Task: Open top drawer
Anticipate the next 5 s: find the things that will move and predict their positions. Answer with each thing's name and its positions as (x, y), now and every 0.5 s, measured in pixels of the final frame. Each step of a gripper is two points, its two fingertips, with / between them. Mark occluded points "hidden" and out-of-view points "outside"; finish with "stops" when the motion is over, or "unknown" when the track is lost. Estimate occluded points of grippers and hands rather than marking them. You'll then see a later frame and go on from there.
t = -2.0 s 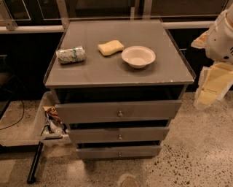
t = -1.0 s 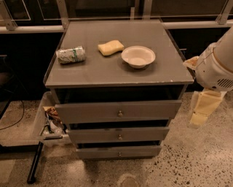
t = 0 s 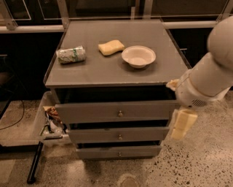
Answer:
robot gripper with yellow fingers: (166, 85)/(175, 140) (160, 95)/(167, 147) (153, 104)/(158, 153) (152, 104)/(159, 154) (152, 101)/(159, 148) (152, 98)/(160, 142) (152, 97)/(160, 140) (149, 93)/(157, 135) (148, 91)/(155, 131) (148, 90)/(155, 129) (148, 91)/(154, 126)

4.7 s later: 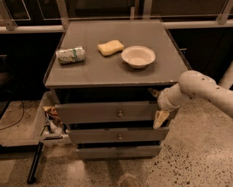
gray top drawer: (119, 107) (119, 108) (119, 108) (119, 108) (119, 110) (119, 110) (119, 110) (119, 112) (119, 117) (119, 120) (119, 121)
robot gripper with yellow fingers: (148, 89)/(155, 128) (148, 92)/(153, 126) (149, 95)/(152, 123) (149, 98)/(150, 119) (149, 102)/(149, 116) (149, 102)/(150, 117) (149, 102)/(151, 122) (152, 105)/(154, 129) (155, 113)/(157, 132) (157, 120)/(158, 135) (157, 114)/(161, 142)

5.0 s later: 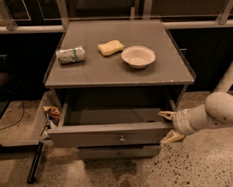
gray top drawer: (119, 121) (119, 121) (119, 121) (119, 123) (119, 124) (119, 124) (120, 126) (120, 131) (120, 134) (120, 136) (121, 137)
robot gripper with yellow fingers: (157, 114)/(161, 142) (157, 114)/(165, 149) (158, 117)/(165, 149) (158, 122)/(163, 145) (159, 126)/(160, 142) (159, 126)/(160, 142) (163, 128)/(169, 156) (170, 134)/(179, 172) (175, 142)/(183, 174) (176, 147)/(186, 176) (176, 143)/(190, 182)

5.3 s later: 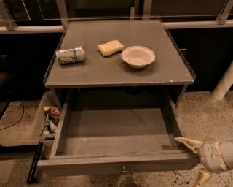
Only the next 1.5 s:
robot gripper with yellow fingers: (175, 138)/(194, 186) (165, 124)/(187, 174) (155, 109)/(179, 162) (149, 99)/(174, 153)

